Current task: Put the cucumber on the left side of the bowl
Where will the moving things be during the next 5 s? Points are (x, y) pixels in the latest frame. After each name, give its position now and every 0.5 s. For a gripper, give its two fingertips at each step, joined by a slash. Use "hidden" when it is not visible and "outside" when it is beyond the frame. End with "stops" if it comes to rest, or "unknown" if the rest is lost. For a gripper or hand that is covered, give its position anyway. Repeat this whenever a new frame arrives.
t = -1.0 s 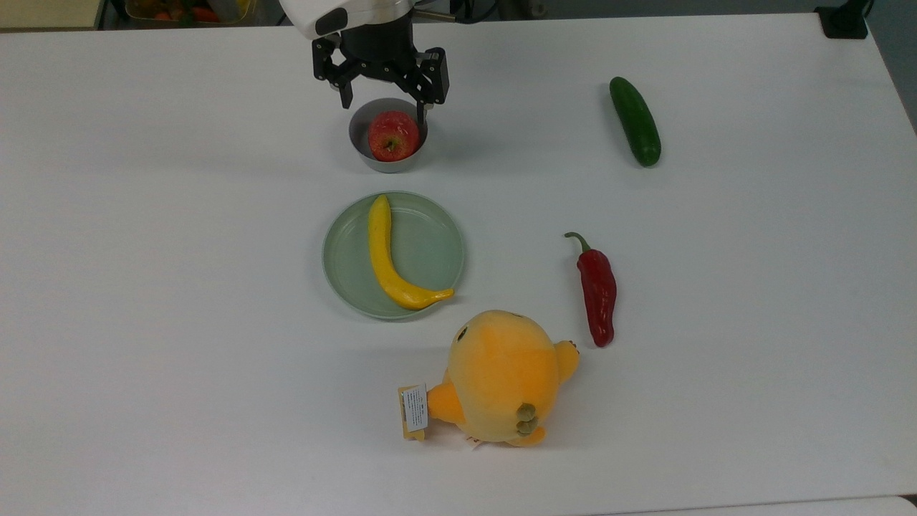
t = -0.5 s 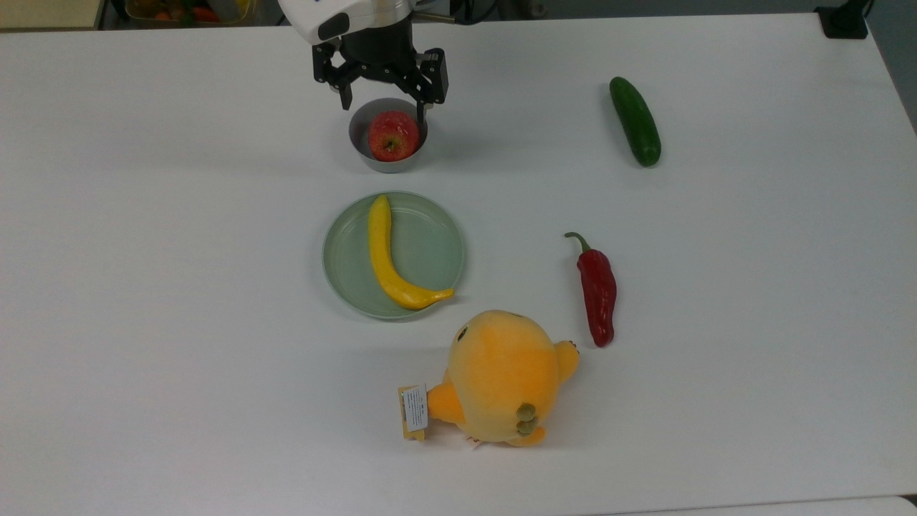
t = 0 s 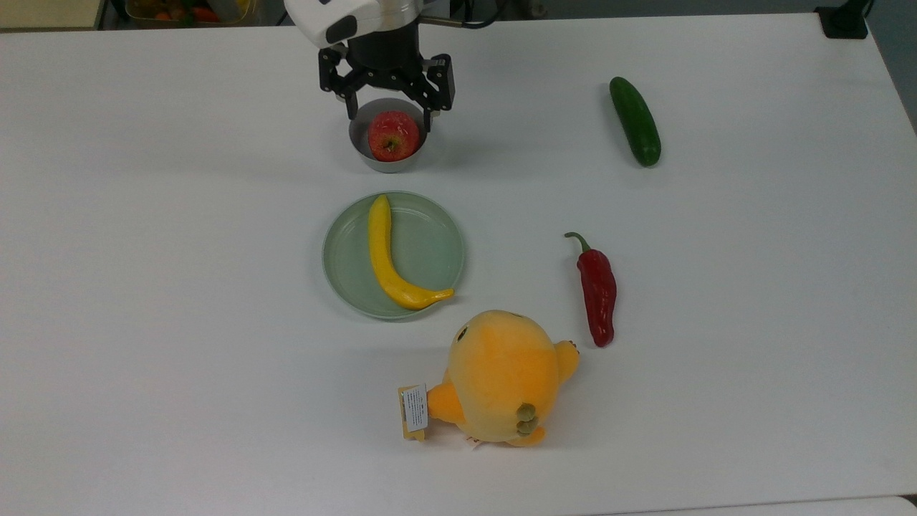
green cucumber: (636, 122) (636, 122) (636, 122) (636, 122) (632, 123) (620, 134) (583, 152) (528, 153) (489, 141) (476, 143) (474, 146)
gripper: (357, 114)/(426, 125) (452, 119)/(521, 121) (571, 92)/(636, 88) (607, 104)/(664, 95) (603, 121)/(654, 112) (609, 129)/(637, 124) (566, 161)/(597, 160) (507, 147)/(537, 150) (474, 136)/(504, 139) (452, 135)/(497, 141) (452, 137)/(510, 145)

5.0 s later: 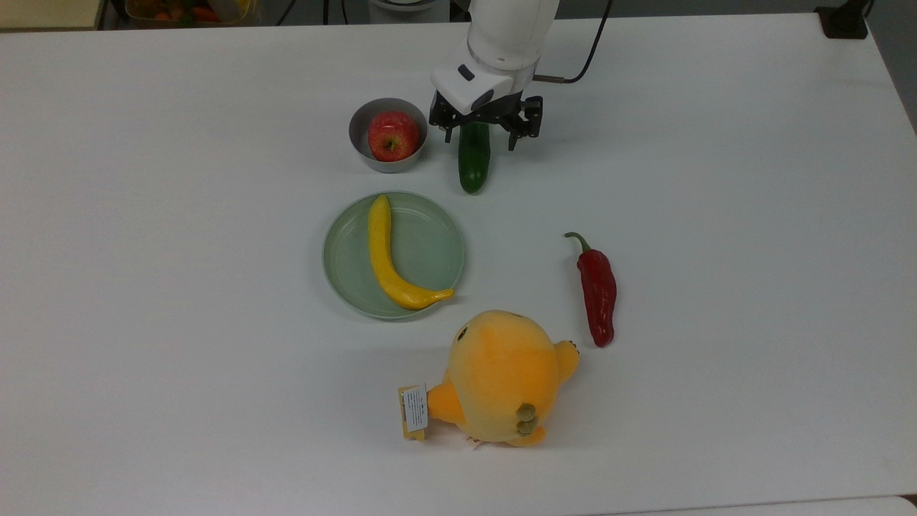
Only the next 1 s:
gripper: (452, 137)/(510, 145) (458, 142)/(522, 149) (389, 92)/(457, 107)

